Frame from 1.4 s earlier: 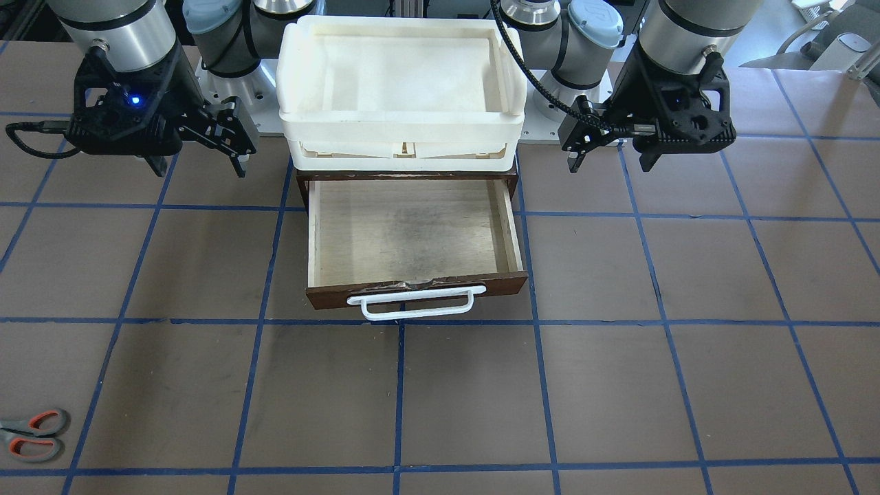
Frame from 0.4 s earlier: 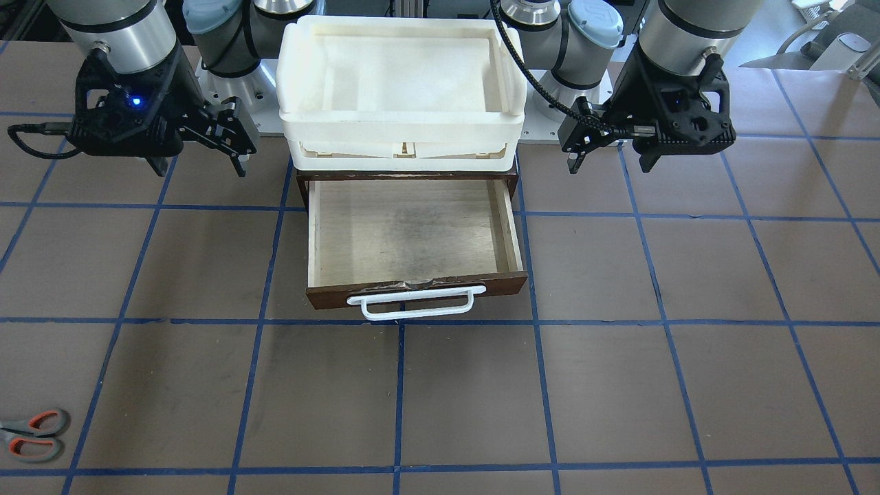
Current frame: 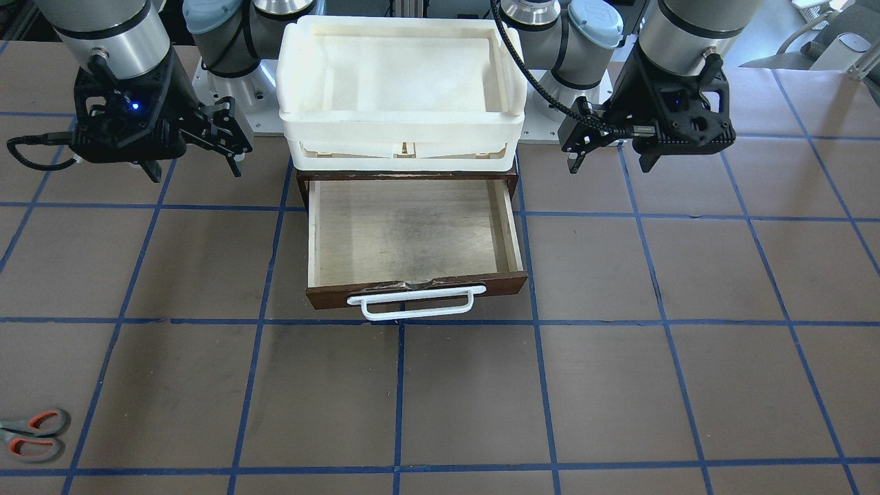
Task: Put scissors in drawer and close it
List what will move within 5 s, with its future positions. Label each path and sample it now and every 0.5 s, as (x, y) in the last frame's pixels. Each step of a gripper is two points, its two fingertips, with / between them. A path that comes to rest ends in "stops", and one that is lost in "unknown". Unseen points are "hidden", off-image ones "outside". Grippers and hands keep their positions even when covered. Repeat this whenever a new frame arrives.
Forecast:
robot's right gripper: (249, 170)/(180, 175) (208, 180)/(141, 195) (157, 193)/(96, 220) (123, 212)/(71, 246) (78, 271)/(31, 312) (54, 316)/(15, 363) (64, 322)/(30, 370) (57, 356)/(28, 404) (57, 367)/(30, 413) (56, 371)/(32, 413) (59, 374)/(37, 411)

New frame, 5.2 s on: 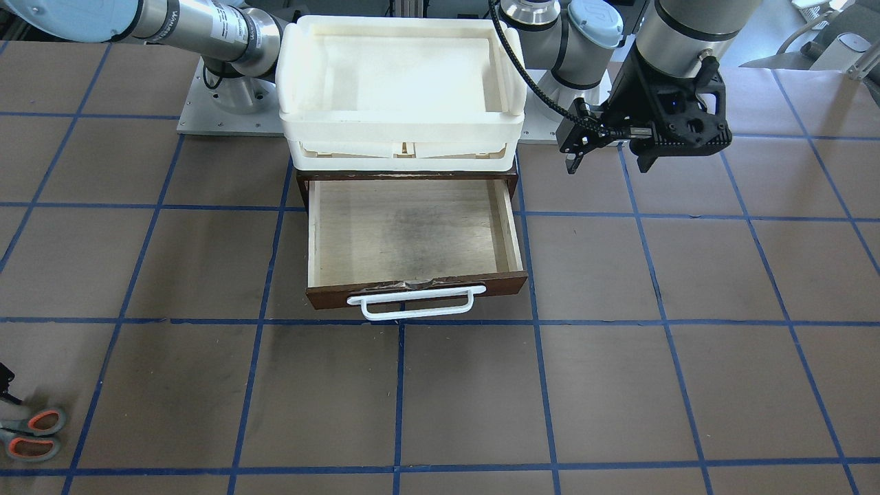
grey and orange scissors: (11, 433) (12, 420) (12, 407) (43, 381) (155, 318) (250, 282) (336, 261) (395, 247) (413, 243) stops
robot's right gripper: (59, 375)/(39, 409) (52, 383)/(41, 400) (41, 378)/(33, 392) (53, 349)/(45, 363) (136, 304)/(132, 320) (286, 252)/(287, 268) (356, 239)/(358, 254) (387, 236)/(389, 250) (404, 221)/(407, 234) (411, 217)/(414, 230) (411, 211)/(416, 237)

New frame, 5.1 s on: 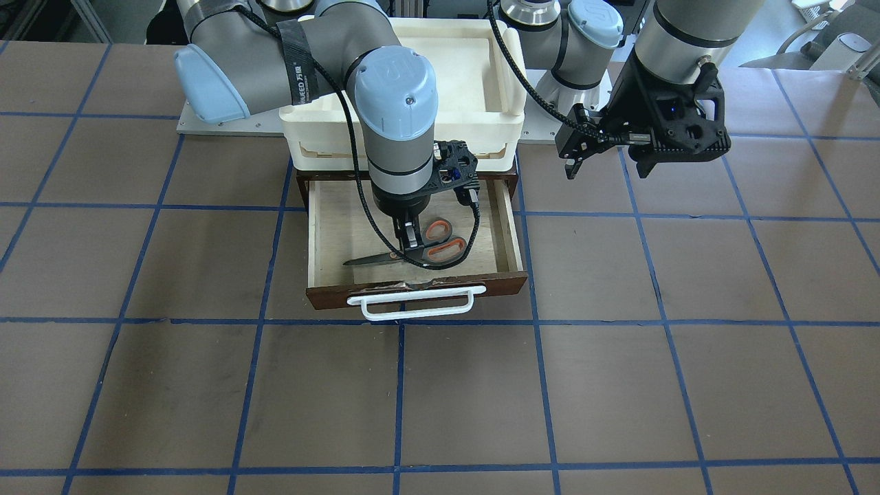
robot's left gripper: (642, 167)/(575, 170) (641, 171)/(575, 174) (641, 177)/(574, 180) (638, 186)/(572, 188) (635, 213)/(569, 213) (580, 263)/(514, 259) (529, 299)/(464, 293) (494, 315)/(434, 307) (462, 338)/(405, 328) (446, 346)/(392, 334) (442, 340)/(389, 328)
robot's right gripper: (410, 209)/(417, 239) (406, 199)/(416, 247) (366, 164)/(348, 213) (296, 129)/(239, 168) (281, 120)/(207, 140) (276, 108)/(202, 114) (273, 89)/(204, 88) (251, 96)/(181, 89) stops

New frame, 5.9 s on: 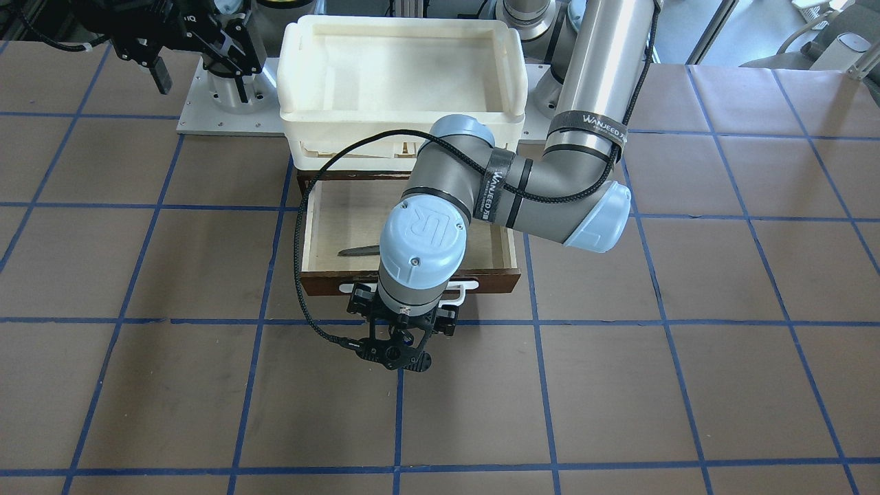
grey and orange scissors: (413, 241) (411, 234) (411, 226) (411, 220) (412, 217) (413, 214) (413, 208) hidden hidden hidden hidden
wooden drawer with white handle: (408, 235) (407, 229) (408, 222) (409, 217) (409, 215) (410, 213) (410, 209) (409, 206) (409, 203) stops
robot's left gripper: (438, 315)/(385, 303) (439, 306)/(387, 294) (444, 294)/(390, 282) (447, 281)/(394, 269) (451, 267)/(398, 256) (453, 254)/(400, 243) (455, 245)/(402, 234) (459, 232)/(406, 222) (461, 224)/(409, 214) (458, 214)/(407, 204) (456, 201)/(405, 191)

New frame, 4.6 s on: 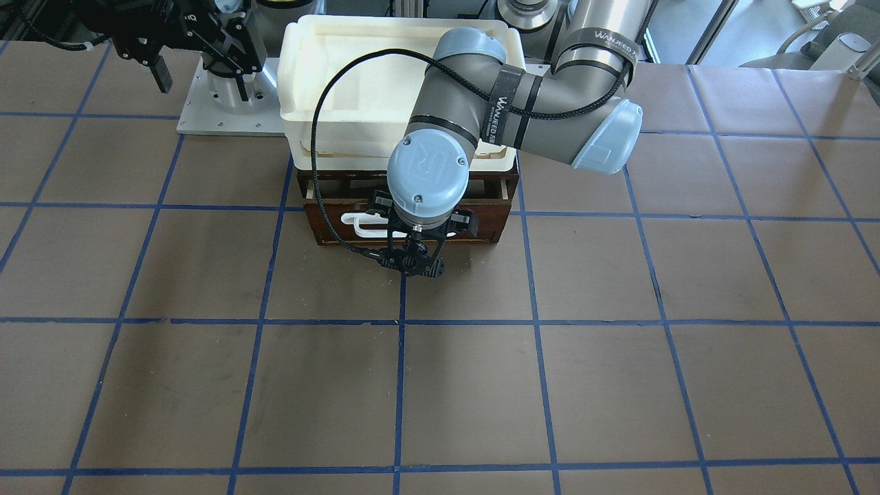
robot's left gripper: (457, 212)/(406, 201) (457, 199)/(406, 189) (460, 190)/(409, 180) (462, 182)/(412, 173) (464, 182)/(412, 173) (496, 181)/(438, 173) (588, 161)/(523, 157) (611, 164)/(547, 161) (618, 183)/(552, 180) (629, 187)/(561, 185) (635, 183)/(568, 185)
robot's right gripper: (256, 97)/(187, 91) (256, 96)/(187, 90) (256, 95)/(187, 89) (256, 96)/(187, 90) (256, 98)/(187, 91) (256, 99)/(187, 93) (257, 103)/(187, 97) (270, 110)/(202, 108) stops

